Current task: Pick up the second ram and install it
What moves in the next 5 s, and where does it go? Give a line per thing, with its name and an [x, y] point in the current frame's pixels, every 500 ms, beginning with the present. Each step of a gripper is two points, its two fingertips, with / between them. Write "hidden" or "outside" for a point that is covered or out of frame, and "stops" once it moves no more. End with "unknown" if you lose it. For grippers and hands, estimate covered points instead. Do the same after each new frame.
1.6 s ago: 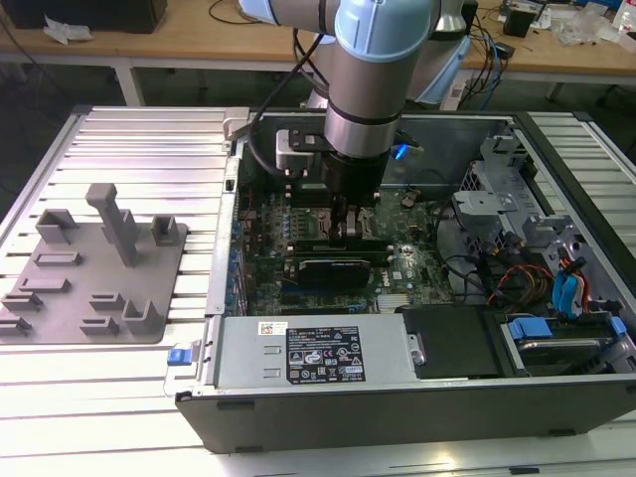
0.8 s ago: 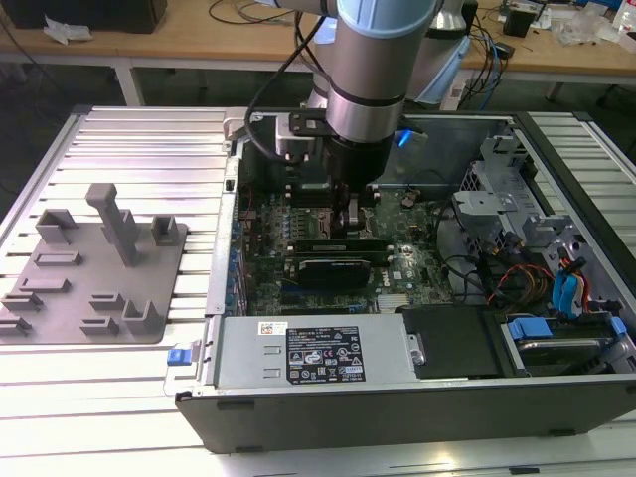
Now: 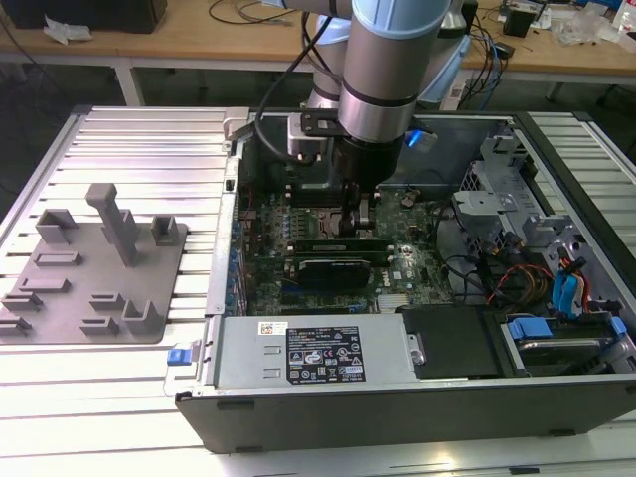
gripper: [343, 247]/[343, 247] [343, 247]/[343, 247] [344, 247]/[344, 247] [344, 246]/[344, 246] [351, 246]/[351, 246] [373, 246]/[373, 246] [380, 246]/[380, 246] stops

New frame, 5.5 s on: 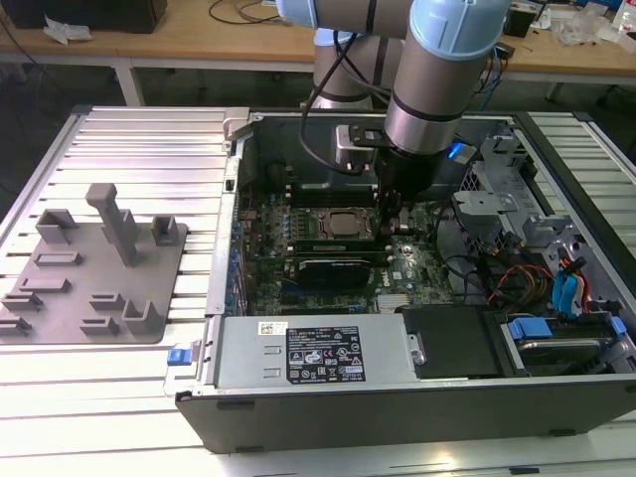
gripper: [378, 251]/[378, 251] [378, 252]/[378, 252] [380, 243]/[380, 243] [377, 243]/[377, 243] [352, 244]/[352, 244] [330, 245]/[330, 245] [324, 248]/[324, 248] [320, 250]/[320, 250] [320, 252]/[320, 252] [320, 252]/[320, 252] [320, 246]/[320, 246]

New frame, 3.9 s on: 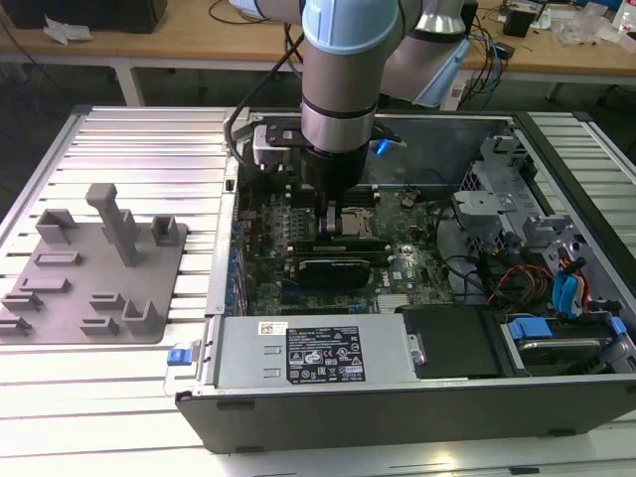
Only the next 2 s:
gripper: [320, 252]/[320, 252] [319, 253]/[319, 253] [320, 246]/[320, 246] [328, 246]/[328, 246] [340, 245]/[340, 245]

